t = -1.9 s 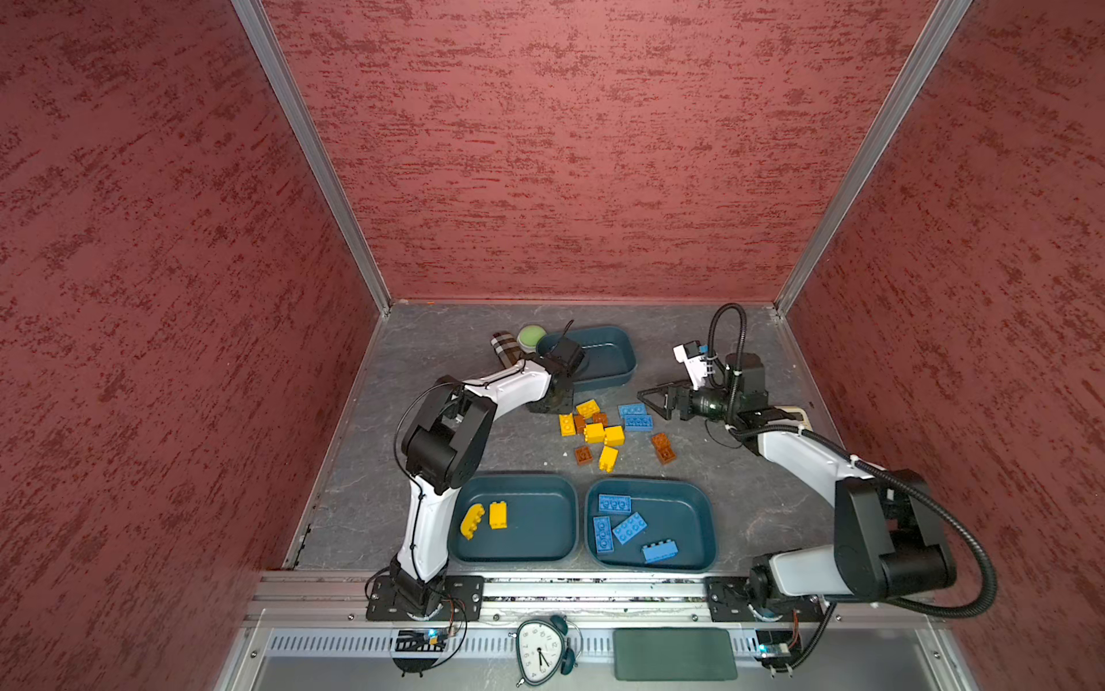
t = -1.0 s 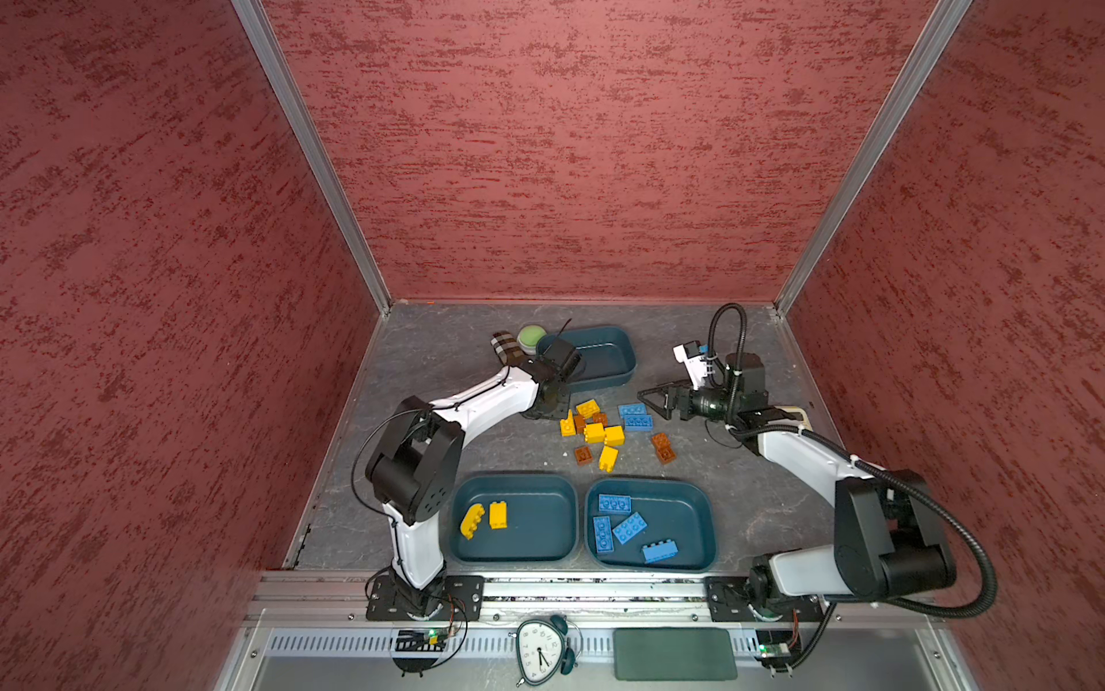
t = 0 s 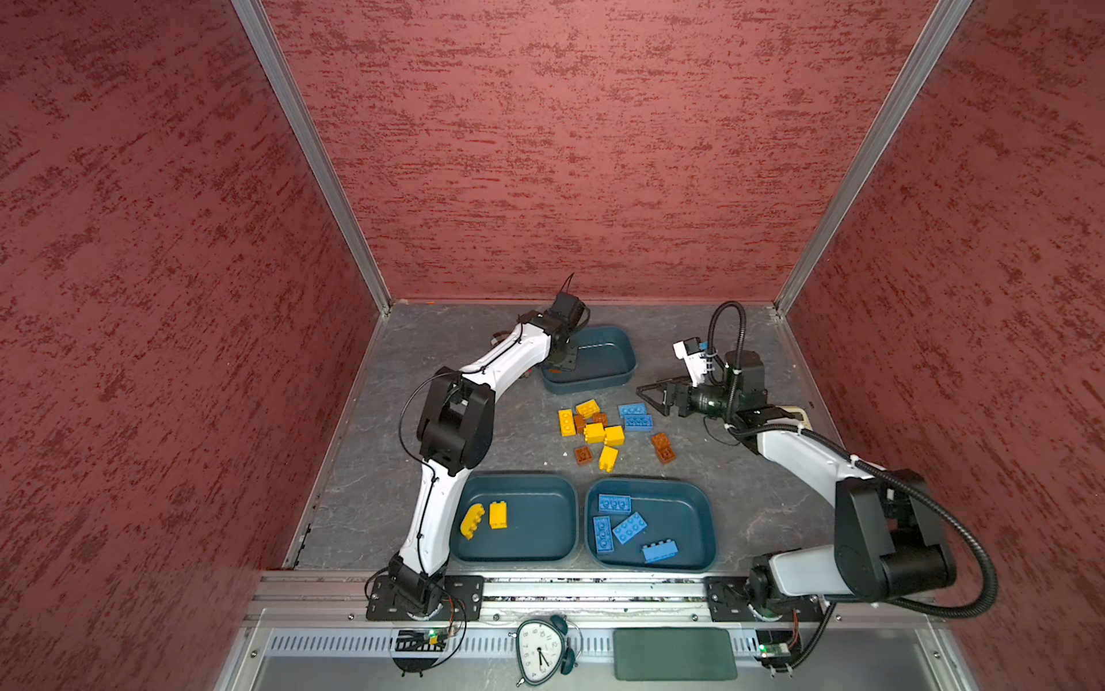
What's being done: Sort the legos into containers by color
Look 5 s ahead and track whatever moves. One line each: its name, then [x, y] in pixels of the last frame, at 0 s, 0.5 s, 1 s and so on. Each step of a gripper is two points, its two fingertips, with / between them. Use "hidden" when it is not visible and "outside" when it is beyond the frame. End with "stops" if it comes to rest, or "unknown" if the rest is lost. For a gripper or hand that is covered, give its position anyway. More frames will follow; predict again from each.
long yellow lego brick: [566, 423] [566, 423] [566, 423] hidden [566, 423] [563, 425] [559, 426] hidden [513, 517] stops
robot's left gripper: [550, 360]/[565, 362] [548, 376]/[573, 380] [547, 427]/[571, 427] [556, 432]/[576, 432] [557, 429]/[577, 429] [557, 425]/[576, 425] [548, 427]/[561, 429] [543, 420]/[556, 422] [518, 485]/[533, 488] [504, 528]/[520, 529] [506, 507]/[530, 506]

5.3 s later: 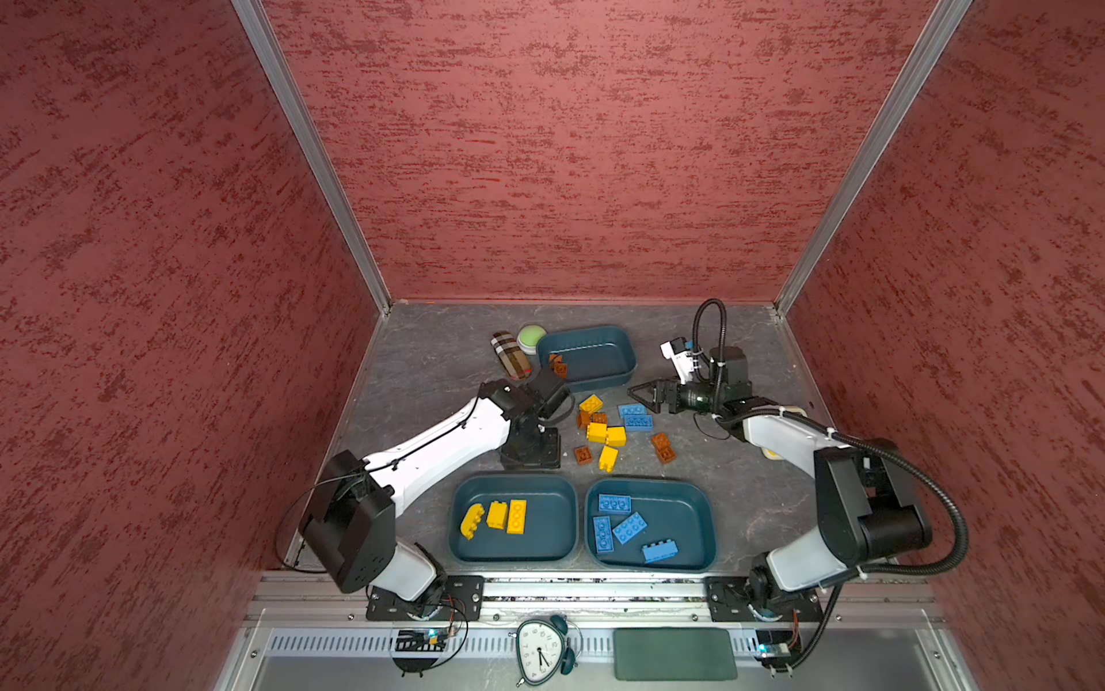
brown lego brick: [584, 420] [584, 420] [584, 420] [584, 420] hidden hidden hidden hidden hidden hidden [580, 349]
robot's left gripper: [526, 466]/[554, 465] [559, 421]/[586, 420] [569, 416]/[592, 416] [569, 417]/[585, 419] [575, 419]/[584, 419] [578, 394]/[587, 395] [564, 354]/[573, 354] [569, 345]/[578, 345] [563, 352]/[582, 353] [562, 398]/[588, 404] [570, 434]/[593, 449]

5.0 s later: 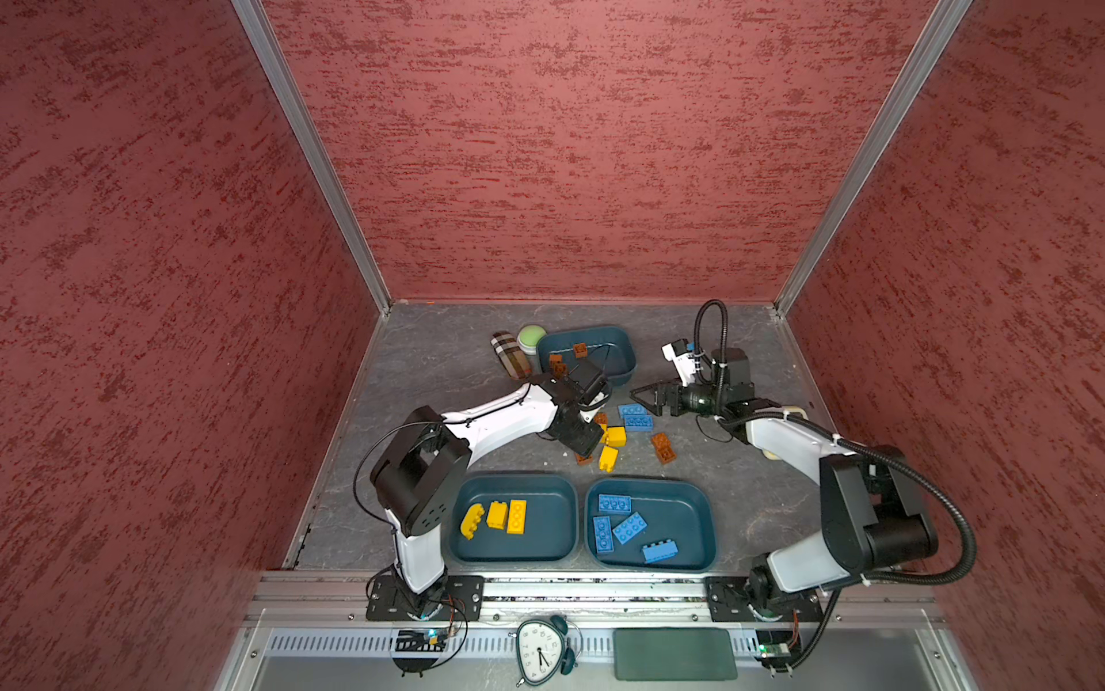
robot's left gripper: [570, 434]/[593, 449] [575, 440]/[591, 457] [575, 442]/[592, 458] [576, 445]/[595, 459] [577, 451]/[594, 463] [577, 452]/[587, 460] [582, 401]/[593, 407] [577, 353]/[588, 357] [568, 353]/[586, 359] [568, 359]/[592, 368] [579, 402]/[599, 413]

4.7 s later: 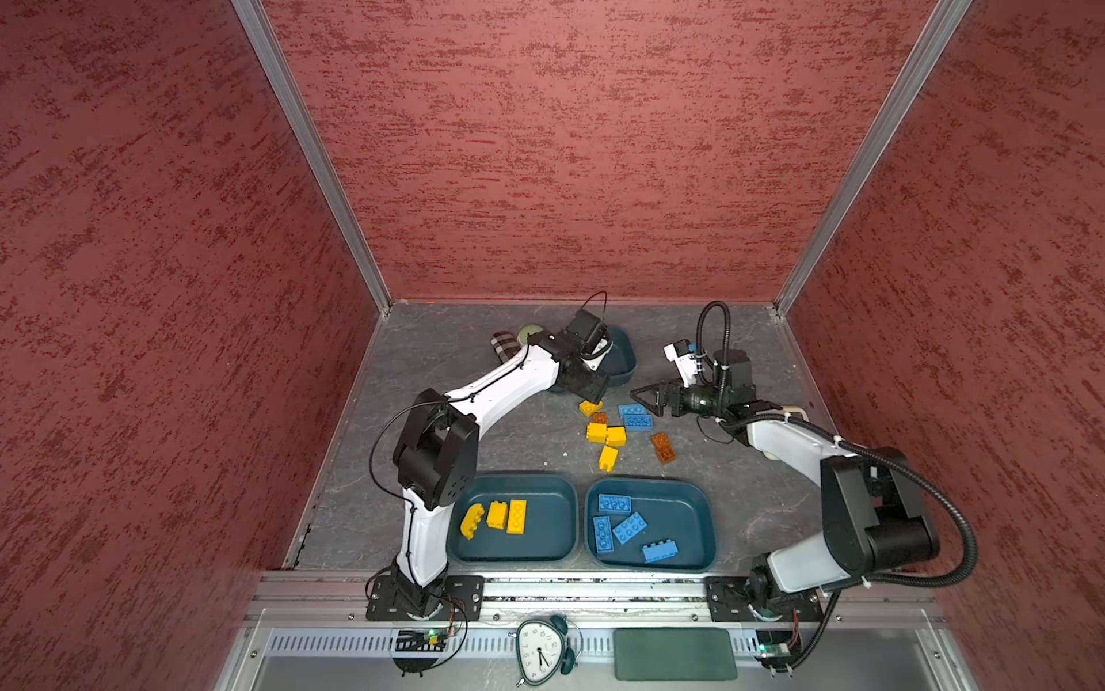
yellow lego brick: [591, 406] hidden hidden [591, 406] hidden hidden [539, 460] [504, 508] [487, 542] stops
robot's left gripper: [579, 381]/[602, 393] [581, 402]/[599, 412] [585, 396]/[601, 405] [585, 401]/[599, 410] [587, 405]/[598, 411] [582, 400]/[593, 406] [536, 460]/[550, 463] [495, 514]/[511, 513] [475, 542]/[497, 540] [481, 494]/[518, 488] [493, 454]/[534, 441]
robot's right gripper: [632, 393]/[651, 389] [632, 394]/[651, 390] [632, 396]/[651, 392] [632, 396]/[651, 392] [632, 396]/[651, 392] [632, 396]/[651, 392] [631, 397]/[649, 393] [628, 395]/[646, 391] [626, 394]/[643, 389] [614, 401]/[632, 391] [591, 409]/[613, 401]

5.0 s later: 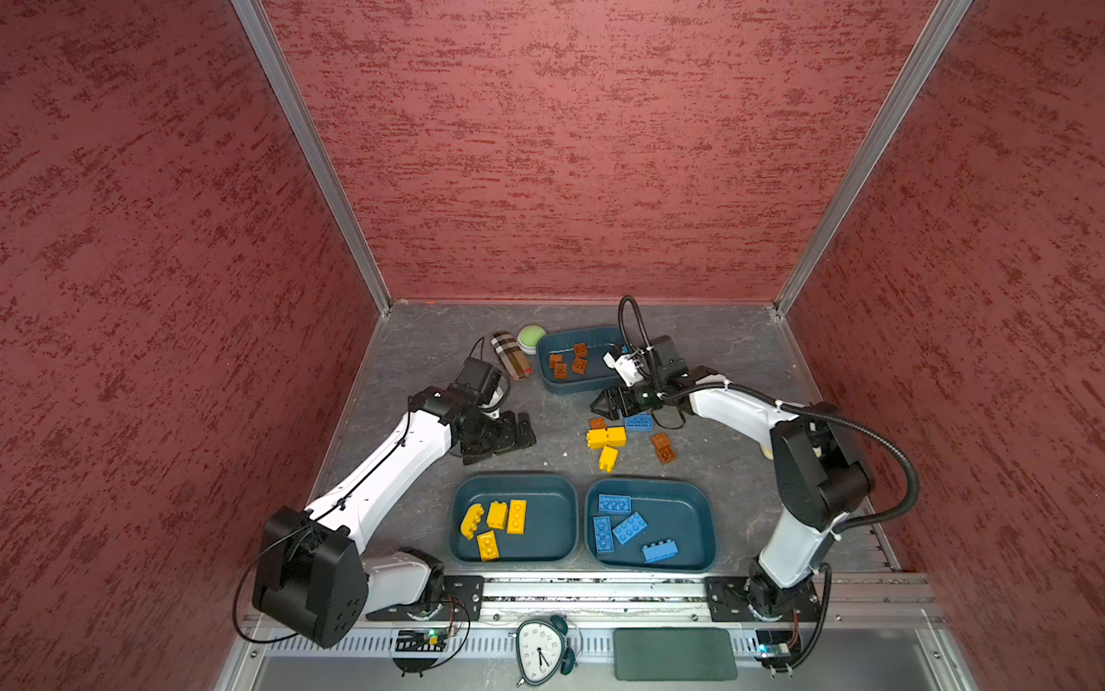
brown lego brick: [596, 423] [596, 423] hidden hidden hidden hidden [599, 359] hidden hidden [601, 361] [601, 361]
robot's left gripper: [493, 454]/[534, 441] [493, 451]/[529, 432] [492, 444]/[525, 423] stops
robot's right gripper: [591, 409]/[613, 401] [581, 411]/[601, 407] [587, 422]/[606, 417] [594, 423]/[606, 420] [596, 368]/[608, 366] [592, 340]/[603, 338] [582, 345]/[605, 342] [583, 410]/[602, 393] [585, 448]/[593, 421] [593, 448]/[597, 427] [592, 441]/[595, 429]

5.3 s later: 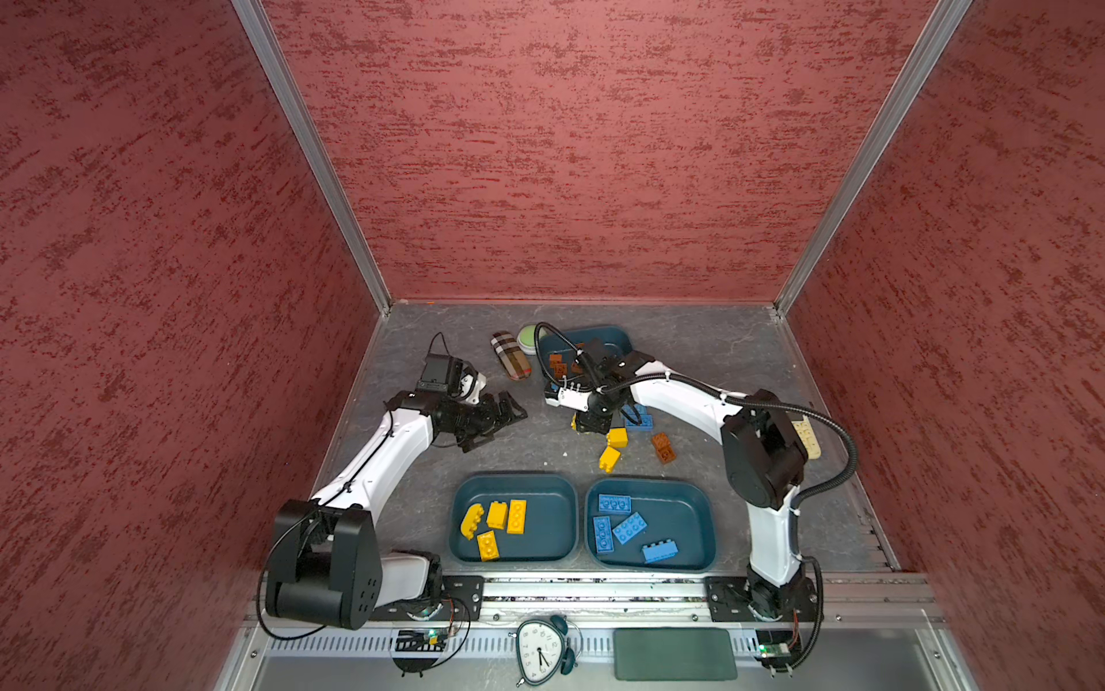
yellow lego brick: [580, 423] [537, 468] hidden [547, 504] [547, 504] [547, 504] [547, 504] [547, 504] [547, 504] hidden hidden
yellow lego brick: [616, 437] hidden hidden hidden [616, 437] [616, 437] [615, 436] [603, 433] [570, 449] [537, 503] [535, 526]
robot's left gripper: [494, 436]/[526, 415] [474, 435]/[506, 411] stops
robot's right gripper: [580, 431]/[583, 419] [538, 480]/[538, 465] [535, 517]/[534, 489] [570, 445]/[578, 418] [622, 438]/[631, 413] [621, 446]/[626, 421] [614, 445]/[618, 429] [607, 438]/[610, 426] [573, 447]/[575, 433] [538, 515]/[537, 500] [537, 537]/[535, 518]

